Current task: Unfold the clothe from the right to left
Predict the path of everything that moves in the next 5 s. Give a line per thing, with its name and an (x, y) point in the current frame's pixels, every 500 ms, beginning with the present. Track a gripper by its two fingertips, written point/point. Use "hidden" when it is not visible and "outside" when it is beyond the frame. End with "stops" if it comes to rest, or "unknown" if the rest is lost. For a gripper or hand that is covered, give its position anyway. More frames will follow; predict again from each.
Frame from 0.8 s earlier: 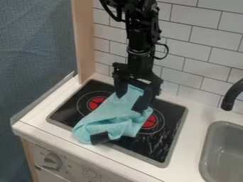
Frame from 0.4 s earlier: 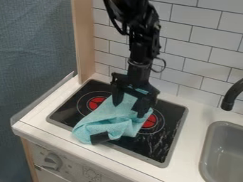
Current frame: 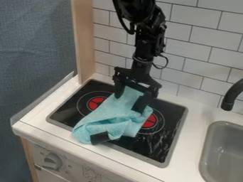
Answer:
light blue cloth: (115, 114) (115, 114) (116, 114) (116, 115) (115, 115) (107, 111) (99, 109) (99, 109) (103, 110) stops
black robot gripper: (117, 98)/(142, 109) (123, 103)/(145, 114) (128, 108)/(144, 116) (132, 110)/(140, 114) (126, 104)/(132, 106) (105, 84)/(110, 86) (81, 83)/(87, 85) (75, 89)/(84, 91) (70, 90)/(89, 93) (72, 83)/(92, 87) (73, 79)/(94, 84)

